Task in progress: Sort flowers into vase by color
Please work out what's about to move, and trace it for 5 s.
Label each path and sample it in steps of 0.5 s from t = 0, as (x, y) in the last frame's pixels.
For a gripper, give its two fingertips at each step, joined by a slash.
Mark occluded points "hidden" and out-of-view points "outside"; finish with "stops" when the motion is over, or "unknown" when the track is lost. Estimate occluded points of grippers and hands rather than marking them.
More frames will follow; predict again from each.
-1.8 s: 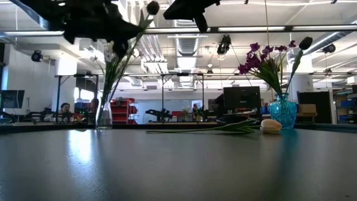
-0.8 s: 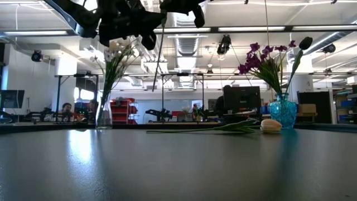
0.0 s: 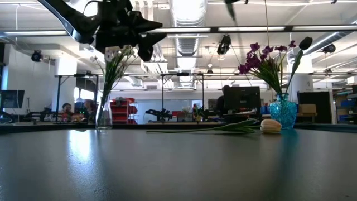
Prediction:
dark flower with grey-green leaves: (230, 9) (277, 27) (278, 37) (281, 42) (283, 48) (282, 52) (281, 57) (285, 59) (282, 60) (279, 61) (277, 63)
robot's right gripper: (226, 4)/(227, 4) (263, 4)/(263, 4) (270, 15)/(270, 15) (277, 14)/(277, 14) (280, 27)/(280, 27) (281, 37)/(281, 37) (276, 46)/(276, 46) (281, 44)/(281, 44) (278, 44)/(278, 44) (270, 47)/(270, 47) (268, 42)/(268, 42)

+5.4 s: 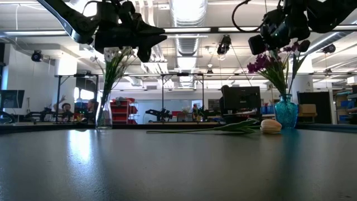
dark flower with grey-green leaves: (277, 65) (271, 65) (265, 66) (239, 75) (220, 101) (210, 127) (196, 129) stops
purple flower bunch: (273, 69) (296, 86) (318, 103) (331, 113) stops
black tulip: (296, 66) (310, 86) (325, 106) (334, 118) stops
robot's right gripper: (269, 48)/(269, 48) (277, 50)/(277, 50) (272, 52)/(272, 51) (237, 50)/(237, 50) (206, 78)/(207, 78) (203, 74)/(213, 76) (268, 70)/(276, 70) (288, 96)/(300, 94) (288, 110)/(301, 105) (292, 119)/(303, 112) (297, 124)/(304, 118)

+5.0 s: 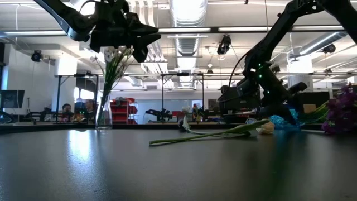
blue glass vase: (286, 119) (288, 119) (278, 110) (251, 113) (228, 118) (219, 120) (217, 121) (217, 121) (217, 121) (215, 121) (212, 121)
purple flower bunch: (332, 113) (335, 108) (332, 101) (315, 106) (295, 113) (287, 115) (286, 116) (285, 116) (284, 117) (279, 117) (272, 117)
black tulip: (334, 118) (334, 117) (330, 106) (315, 114) (294, 122) (284, 123) (282, 123) (282, 123) (281, 124) (275, 124) (267, 124)
peach tulip: (221, 133) (221, 133) (221, 133) (221, 133) (220, 133) (219, 133) (219, 133) (219, 133) (217, 133) (210, 133) (203, 133)
robot's left gripper: (160, 36)/(158, 31) (160, 36)/(158, 31) (160, 36)/(158, 32) (158, 47)/(157, 43) (157, 45)/(155, 41) (156, 45)/(154, 41) (155, 44)/(154, 40) (165, 44)/(165, 44) (167, 46)/(167, 46) (166, 46)/(166, 46) (171, 62)/(171, 62)
robot's right gripper: (297, 124)/(304, 118) (300, 120)/(305, 116) (294, 105)/(299, 103) (256, 112)/(263, 112) (233, 123)/(241, 123) (216, 104)/(230, 105) (230, 75)/(236, 77) (260, 80)/(264, 83) (266, 114)/(274, 114) (256, 122)/(256, 122) (253, 119)/(254, 119)

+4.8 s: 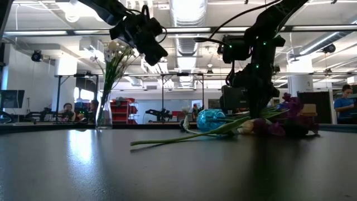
dark flower with grey-green leaves: (196, 129) (196, 129) (196, 129) (196, 129) (196, 129) (196, 129) (187, 129) (181, 130) stops
blue glass vase: (212, 121) (212, 121) (207, 121) (206, 121) (206, 121) (206, 121) (196, 121) (190, 121) stops
purple flower bunch: (273, 117) (271, 117) (263, 117) (261, 116) (261, 116) (261, 116) (255, 116) (251, 116) stops
black tulip: (268, 124) (267, 124) (261, 123) (259, 123) (259, 123) (259, 123) (255, 123) (252, 123) stops
robot's left gripper: (166, 53)/(166, 53) (181, 71)/(181, 71) (195, 74)/(195, 74) (196, 74)/(196, 74) (190, 70)/(190, 70) (188, 74)/(188, 74) (190, 75)/(190, 75) (200, 71)/(200, 71) (200, 95)/(200, 95) (200, 105)/(201, 106) (201, 107)/(206, 109)
robot's right gripper: (253, 120)/(254, 120) (253, 118)/(253, 118) (247, 118)/(247, 118) (241, 107)/(246, 109) (229, 94)/(231, 95) (218, 113)/(218, 113) (204, 107)/(204, 107) (234, 74)/(234, 74) (256, 42)/(256, 42) (261, 38)/(261, 38) (260, 39)/(260, 39)

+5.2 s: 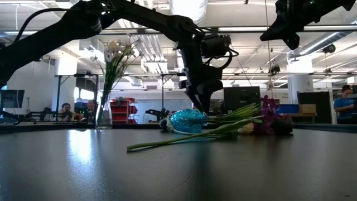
blue glass vase: (188, 121) (185, 121) (186, 121) (187, 121) (187, 121) (185, 121) (182, 121) (185, 119) (192, 114) (195, 114) (195, 114)
purple flower bunch: (250, 116) (247, 116) (246, 116) (249, 116) (249, 116) (249, 116) (248, 116) (253, 112) (262, 106) (266, 103) (266, 103)
black tulip: (251, 123) (247, 123) (246, 124) (252, 123) (252, 123) (250, 123) (248, 123) (253, 120) (262, 115) (266, 111) (266, 110)
peach tulip: (201, 135) (201, 135) (201, 135) (195, 135) (195, 135) (195, 135) (195, 135) (193, 135) stops
robot's left gripper: (200, 110)/(205, 112) (198, 111)/(200, 112) (201, 113)/(201, 113) (203, 106)/(203, 106) (198, 105)/(204, 106) (197, 108)/(203, 110) (194, 114)/(198, 117) (198, 110)/(198, 110) (202, 98)/(202, 98) (204, 96)/(204, 96) (204, 96)/(204, 96)
robot's right gripper: (260, 39)/(260, 39) (260, 39)/(260, 39) (260, 40)/(260, 40) (267, 53)/(267, 54) (264, 52)/(265, 57) (263, 52)/(264, 55) (262, 52)/(263, 55) (263, 53)/(263, 54) (263, 54)/(263, 54) (252, 62)/(253, 71) (240, 88)/(244, 97)

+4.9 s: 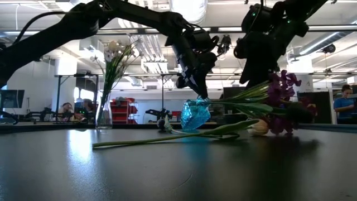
dark flower with grey-green leaves: (177, 130) (177, 130) (177, 130) (175, 130) (172, 130) stops
blue glass vase: (195, 114) (195, 114) (200, 105) (185, 107) (178, 112) (186, 117) (191, 121) stops
purple flower bunch: (266, 102) (269, 106) (270, 85) (259, 61) (260, 52) (277, 61) (289, 73) (285, 93) (284, 100) (282, 113) (282, 117)
black tulip: (266, 109) (264, 116) (267, 93) (250, 68) (242, 70) (247, 102) (250, 126) stops
robot's left gripper: (204, 96)/(204, 96) (204, 95)/(204, 95) (207, 83)/(207, 83) (218, 71)/(218, 71) (224, 69)/(224, 69) (212, 73)/(212, 73) (193, 63)/(193, 63) (177, 72)/(177, 72) (167, 65)/(167, 65) (157, 59)/(157, 59) (152, 62)/(152, 62)
robot's right gripper: (241, 84)/(245, 94) (241, 107)/(245, 112) (244, 91)/(244, 92) (240, 62)/(241, 63) (235, 56)/(237, 58) (249, 56)/(249, 56) (266, 78)/(266, 79) (265, 99)/(265, 99) (263, 104)/(269, 106) (218, 63)/(228, 73) (192, 98)/(206, 106)

